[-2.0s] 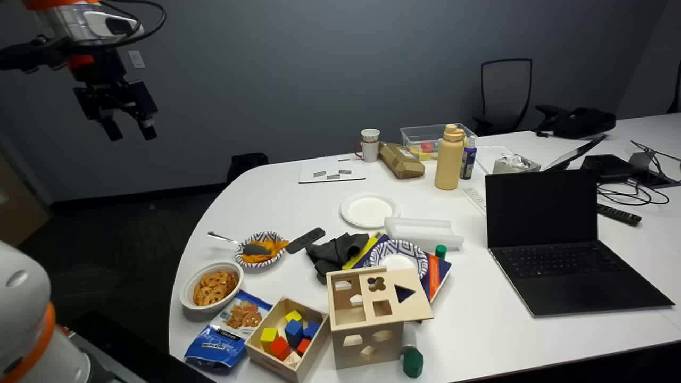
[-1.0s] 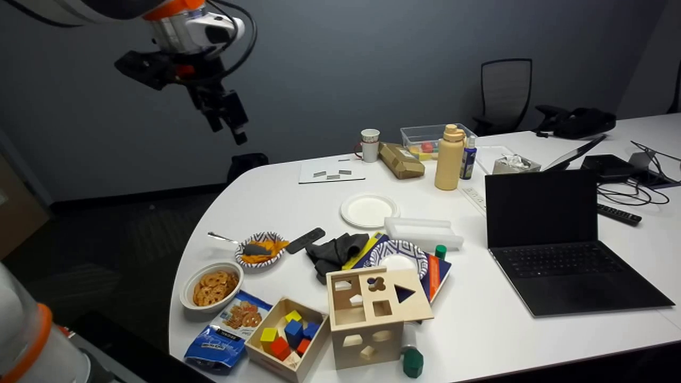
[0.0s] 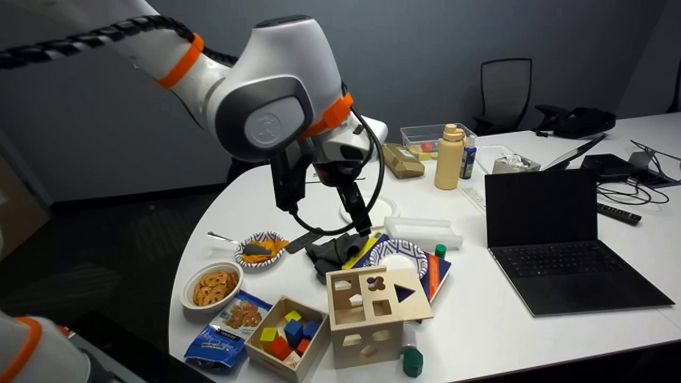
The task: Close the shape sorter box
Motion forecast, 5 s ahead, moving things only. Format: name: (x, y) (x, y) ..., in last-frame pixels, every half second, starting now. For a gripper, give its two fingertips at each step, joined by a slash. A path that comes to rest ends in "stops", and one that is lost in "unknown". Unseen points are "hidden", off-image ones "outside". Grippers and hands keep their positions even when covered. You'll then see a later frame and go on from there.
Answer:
wooden shape sorter box: (366, 317) (366, 317) (366, 317) (366, 317) (366, 317) (366, 317) (366, 317) (362, 314) (355, 310) (348, 306) (341, 301)
wooden lid with shape holes: (394, 295) (394, 295) (394, 295) (394, 295) (394, 295) (394, 295) (394, 295) (390, 294) (383, 291) (377, 289) (369, 284)
blue pretzel bag: (229, 331) (229, 331) (229, 331) (229, 331) (229, 331) (229, 331) (229, 331) (225, 331) (219, 332) (214, 333) (205, 335)
gripper: (366, 234)/(352, 205) (388, 260)/(376, 230) (395, 287)/(384, 255) (390, 307)/(382, 274) (382, 314)/(376, 281) (381, 319)/(376, 286) (381, 319)/(376, 286) (377, 322)/(374, 289) (368, 323)/(367, 289) (360, 318)/(359, 285) (353, 311)/(351, 280)

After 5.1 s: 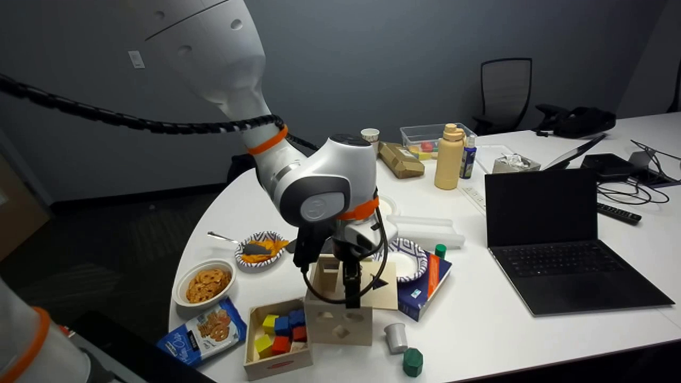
wooden shape sorter box: (339, 299) (331, 293) (323, 290) (320, 289) stops
wooden lid with shape holes: (367, 282) (356, 277) (345, 273) (339, 272) (337, 271) (334, 271) (333, 271) stops
wooden box of colored blocks: (279, 339) (273, 339) (265, 340) (262, 340) stops
blue pretzel bag: (202, 335) (196, 336) (189, 338) stops
gripper: (352, 309)/(349, 278) (343, 301)/(339, 272) (333, 296)/(328, 269) (331, 293)/(323, 269) (331, 283)/(322, 263) (324, 283)/(315, 265) (319, 281)/(310, 263) (319, 279)/(311, 261) (329, 278)/(322, 258) (333, 286)/(327, 265) (332, 288)/(327, 266)

